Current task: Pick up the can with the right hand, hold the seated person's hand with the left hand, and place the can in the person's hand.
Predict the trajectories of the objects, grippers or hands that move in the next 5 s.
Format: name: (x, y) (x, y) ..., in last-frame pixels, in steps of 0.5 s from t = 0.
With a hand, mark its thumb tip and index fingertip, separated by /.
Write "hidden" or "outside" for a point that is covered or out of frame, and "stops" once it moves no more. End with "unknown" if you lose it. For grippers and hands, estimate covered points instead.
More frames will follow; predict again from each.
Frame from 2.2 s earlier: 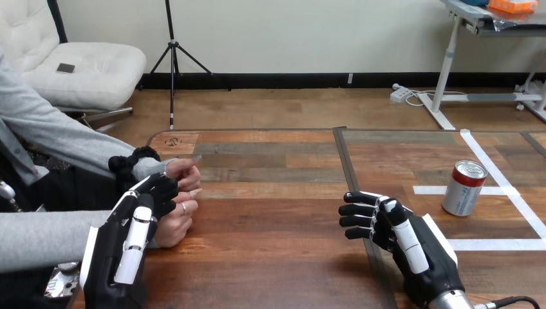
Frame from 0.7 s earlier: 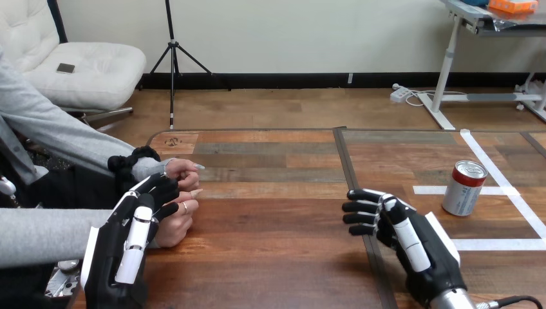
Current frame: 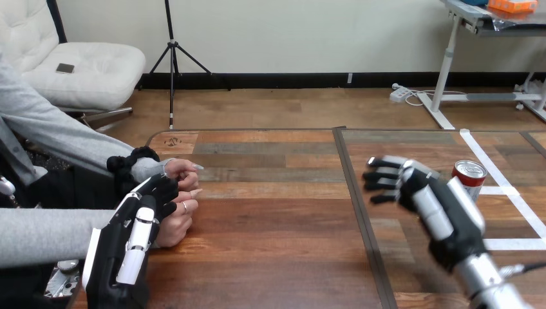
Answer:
right robot hand: (407, 171)/(368, 162) (438, 128)/(398, 119) (469, 91)/(427, 78) (492, 54)/(459, 38) (510, 42)/(478, 32) (524, 48)/(494, 46) (527, 55)/(506, 61) (522, 60)/(511, 72) (513, 67)/(507, 83) (504, 76)/(503, 92) (494, 92)/(501, 111)

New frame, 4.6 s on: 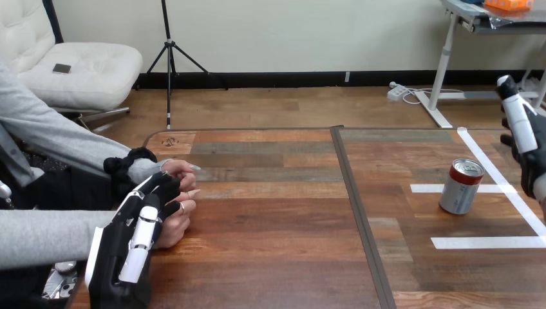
silver and red can: (462, 186) (462, 186) (462, 186) (461, 186) (460, 187) (458, 187) (457, 187) (457, 187) (455, 188) (453, 189) (450, 190)
right robot hand: (503, 78)/(503, 94) (491, 96)/(500, 115) (474, 120)/(490, 133) (459, 136)/(482, 142) (444, 152)/(475, 152) (434, 162)/(468, 158) (428, 175)/(469, 159) (427, 186)/(468, 160) (428, 189)/(467, 162) (429, 192)/(466, 163) (430, 195)/(465, 165)

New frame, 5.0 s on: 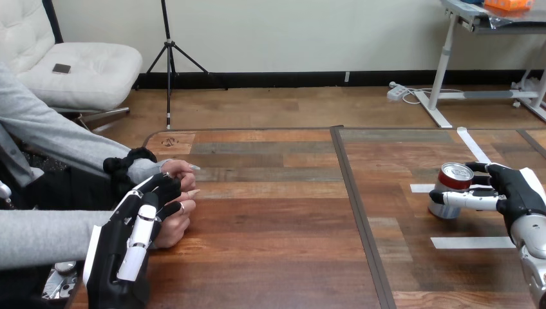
silver and red can: (450, 190) (450, 191) (449, 192) (449, 192) (449, 192) (449, 192) (449, 192) (449, 192) (446, 195) (443, 198) (437, 200)
right robot hand: (430, 195)/(465, 165) (430, 194)/(463, 166) (429, 195)/(463, 167) (427, 197)/(463, 167) (426, 199)/(464, 168) (424, 204)/(466, 172) (424, 204)/(466, 172) (424, 203)/(465, 172) (428, 198)/(460, 172) (429, 193)/(455, 173) (423, 191)/(450, 173)

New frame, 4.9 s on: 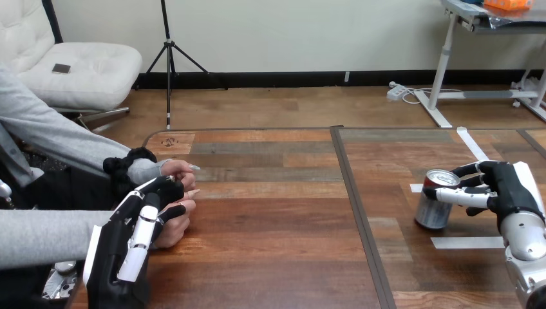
silver and red can: (438, 200) (436, 200) (436, 199) (435, 196) (434, 194) (431, 189) (426, 181) (422, 173) (420, 169) (421, 176) (421, 184)
left robot hand: (153, 195)/(182, 186) (152, 195)/(182, 187) (152, 196)/(182, 189) (152, 196)/(182, 190) (151, 194)/(181, 188) (152, 194)/(181, 187) (155, 194)/(183, 187) (167, 197)/(190, 190) (184, 205)/(194, 189) (193, 219)/(184, 174) (192, 222)/(170, 148)
right robot hand: (423, 190)/(450, 173) (421, 192)/(449, 173) (420, 191)/(447, 172) (419, 189)/(446, 170) (418, 188)/(444, 168) (415, 184)/(441, 163) (411, 178)/(437, 155) (406, 171)/(432, 145) (404, 167)/(429, 141) (405, 173)/(430, 148) (406, 181)/(431, 156)

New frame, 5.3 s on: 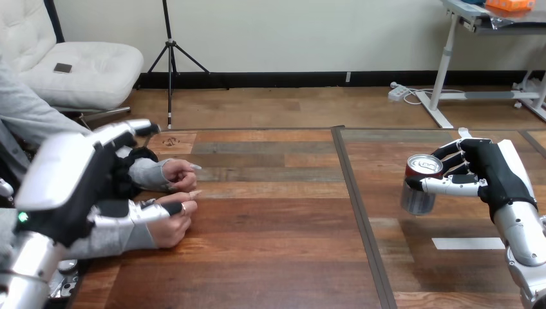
left robot hand: (182, 207)/(159, 128) (188, 205)/(162, 121) (190, 215)/(167, 128) (189, 233)/(173, 146) (188, 250)/(178, 163) (178, 269)/(180, 189) (171, 271)/(172, 194) (163, 274)/(164, 198) (157, 275)/(157, 201) (155, 269)/(153, 197) (151, 266)/(148, 195)
person's right hand (with ring): (198, 193)/(189, 212) (200, 197)/(191, 215) (203, 200)/(193, 217) (207, 203)/(197, 220) (211, 205)/(200, 222) (211, 205)/(200, 222) (212, 205)/(201, 222) (213, 204)/(202, 222) (214, 205)/(203, 222) (217, 207)/(205, 224) (223, 211)/(209, 227)

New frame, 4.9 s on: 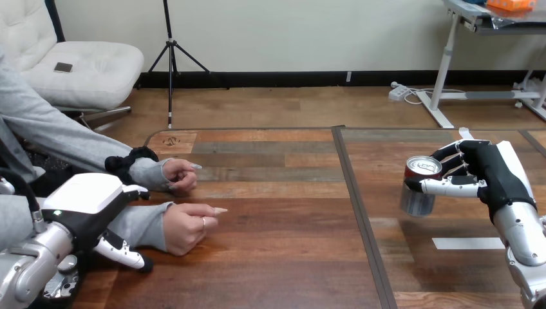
left robot hand: (152, 267)/(149, 195) (148, 264)/(144, 195) (147, 261)/(145, 196) (138, 263)/(138, 197) (136, 264)/(135, 198) (136, 264)/(132, 199) (136, 264)/(130, 200) (136, 264)/(130, 201) (137, 264)/(131, 201) stops

